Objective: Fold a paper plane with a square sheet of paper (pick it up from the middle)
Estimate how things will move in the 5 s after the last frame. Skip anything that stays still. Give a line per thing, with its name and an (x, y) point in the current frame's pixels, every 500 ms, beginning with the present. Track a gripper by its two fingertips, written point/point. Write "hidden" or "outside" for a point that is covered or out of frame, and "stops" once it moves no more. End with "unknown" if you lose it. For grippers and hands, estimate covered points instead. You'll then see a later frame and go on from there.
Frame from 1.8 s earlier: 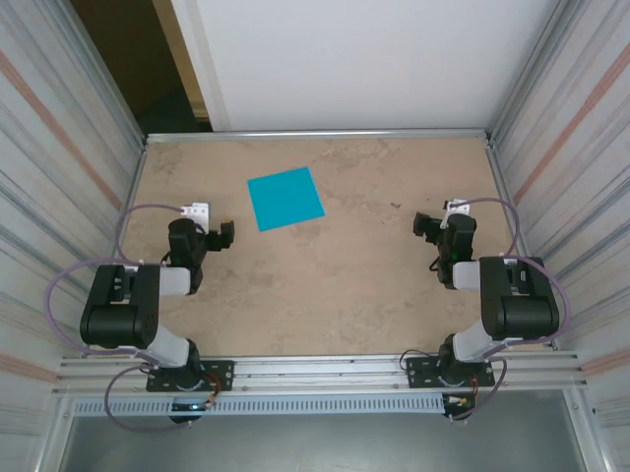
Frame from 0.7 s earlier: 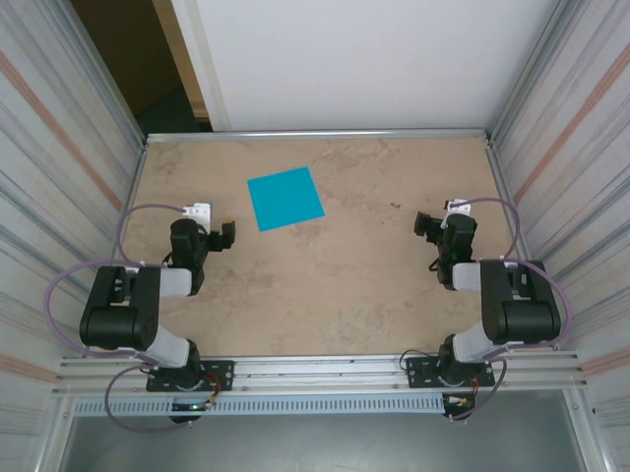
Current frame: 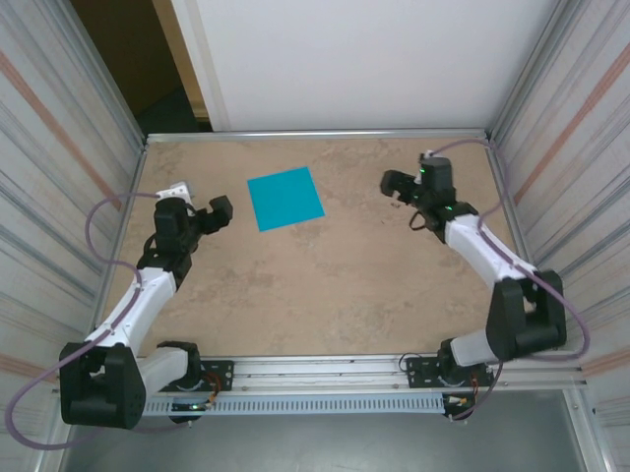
blue paper sheet: (285, 199) (285, 199) (290, 204) (311, 229) (332, 254) (341, 264) (341, 264) (341, 264) (339, 264) (338, 263) (334, 259)
robot's left gripper: (193, 211)/(224, 201) (207, 223)/(235, 211) (210, 229)/(237, 218) (210, 231)/(238, 219) (225, 233)/(252, 220) (280, 242)/(306, 231) (313, 261)/(338, 250) (310, 262)/(336, 253) stops
robot's right gripper: (389, 179)/(420, 188) (296, 199)/(322, 204) (279, 196)/(302, 202) (282, 200)/(307, 206) (323, 245)/(349, 259) (359, 231)/(378, 246) (357, 243)/(372, 252) (349, 252)/(366, 260) (356, 249)/(371, 257) (354, 257)/(368, 263) (350, 254)/(364, 261)

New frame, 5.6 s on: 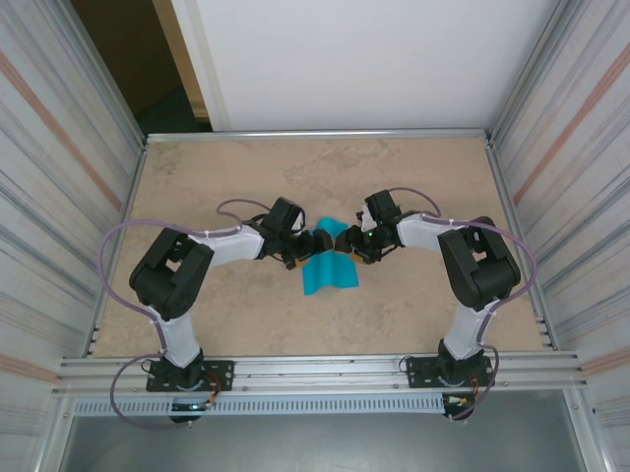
blue paper sheet: (329, 256) (326, 256) (322, 257) (315, 226) (320, 199) (322, 190) (322, 192) (323, 199) (323, 207) (322, 224) (326, 248)
robot's left gripper: (309, 260)/(330, 249) (306, 260)/(323, 253) (305, 260)/(314, 256) (309, 228)/(315, 226) (317, 197)/(320, 194) (313, 190)/(315, 186) (308, 194)/(311, 189) (304, 197)/(307, 193) (290, 222)/(304, 208) (285, 236)/(299, 220) (289, 251)/(306, 238)
robot's right gripper: (335, 251)/(349, 257) (331, 249)/(343, 255) (339, 243)/(350, 250) (355, 219)/(368, 232) (343, 187)/(353, 202) (334, 178)/(339, 192) (335, 182)/(337, 188) (338, 190)/(338, 190) (353, 190)/(353, 190) (323, 202)/(323, 202) (335, 244)/(335, 244)

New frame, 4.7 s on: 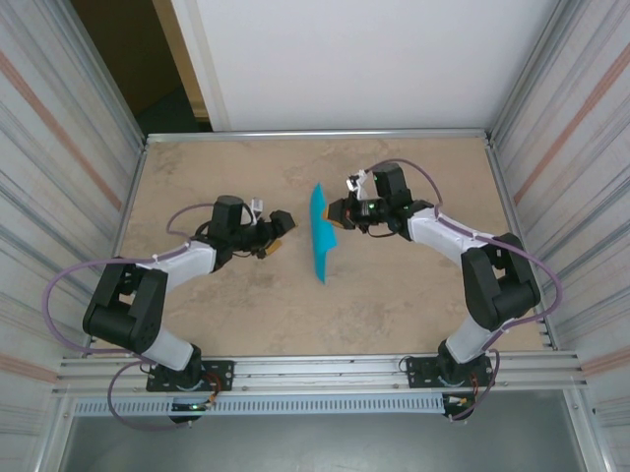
blue paper sheet: (322, 231) (326, 254) (323, 255) stops
robot's left gripper: (282, 242)/(297, 226) (296, 257)/(314, 246) (308, 263)/(323, 255) (309, 261)/(321, 255) (309, 262)/(317, 258) (308, 263)/(318, 259) (308, 266)/(318, 262) stops
robot's right gripper: (323, 216)/(323, 216) (336, 246)/(336, 246) (332, 248)/(332, 248) (334, 247)/(334, 247) (346, 235)/(361, 246) (357, 240)/(372, 251) (371, 231)/(392, 249) (368, 229)/(389, 247) (366, 231)/(387, 248) (365, 232)/(385, 248) (345, 243)/(358, 251)

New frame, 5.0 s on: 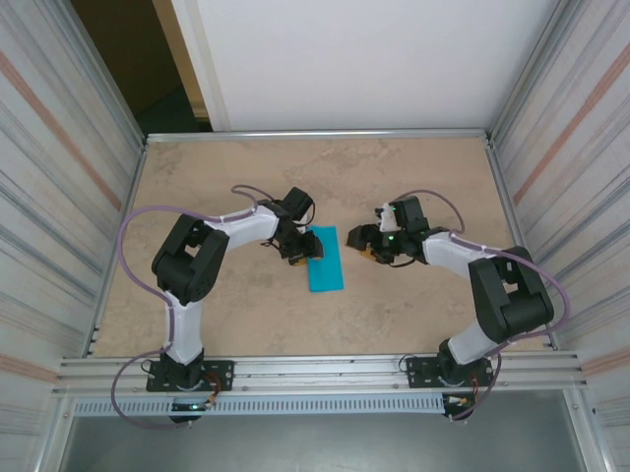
robot's left gripper: (306, 268)/(317, 265) (306, 268)/(317, 265) (306, 268)/(317, 265) (307, 263)/(320, 259) (311, 242)/(319, 240) (328, 257)/(328, 256) (318, 262)/(318, 262) (303, 252)/(303, 252) (309, 250)/(309, 250) (306, 235)/(306, 235) (309, 236)/(310, 236)
robot's right gripper: (346, 243)/(359, 251) (331, 252)/(331, 252) (333, 260)/(333, 260) stops

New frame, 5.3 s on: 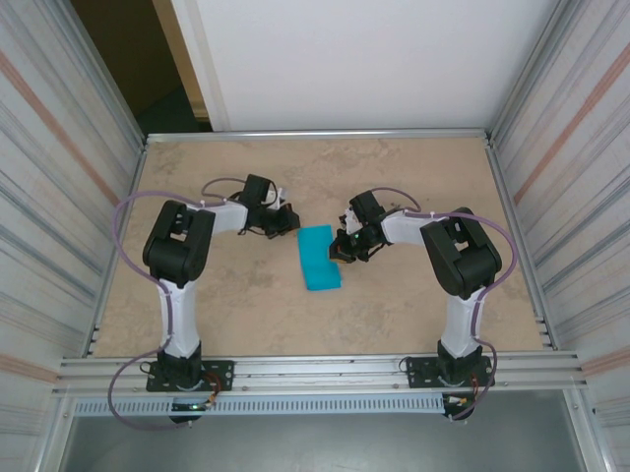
robot's left gripper: (300, 226)/(300, 226) (311, 231)/(311, 231) (317, 263)/(317, 263) (294, 274)/(294, 274) (316, 275)/(316, 275) (299, 290)/(299, 290) (318, 274)/(318, 274) (300, 303)/(300, 303) (310, 255)/(314, 253) (322, 241)/(326, 238) (315, 247)/(318, 245)
robot's right gripper: (332, 261)/(332, 261) (332, 261)/(332, 261) (332, 261)/(332, 261) (332, 261)/(332, 261) (332, 261)/(332, 261) (332, 261)/(332, 261) (332, 261)/(332, 261) (332, 261)/(332, 261) (337, 255)/(338, 255) (350, 242)/(364, 252) (345, 256)/(360, 265)

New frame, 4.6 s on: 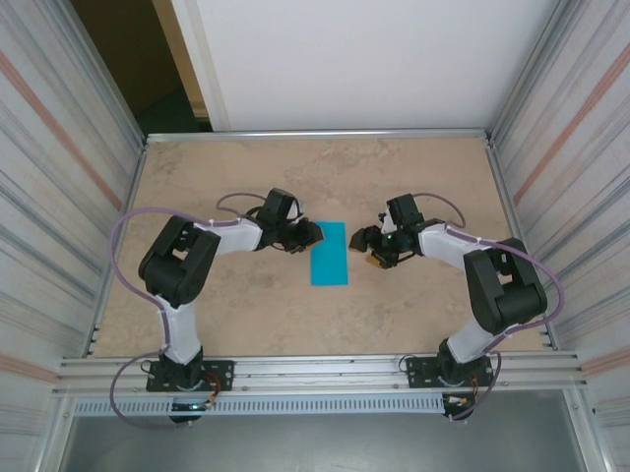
robot's right gripper: (351, 248)/(366, 258) (344, 261)/(359, 270) (341, 274)/(354, 282) (342, 279)/(351, 284) (342, 272)/(347, 276) (346, 271)/(346, 271) (348, 269)/(348, 269) (337, 257)/(337, 257) (328, 254)/(328, 254) stops

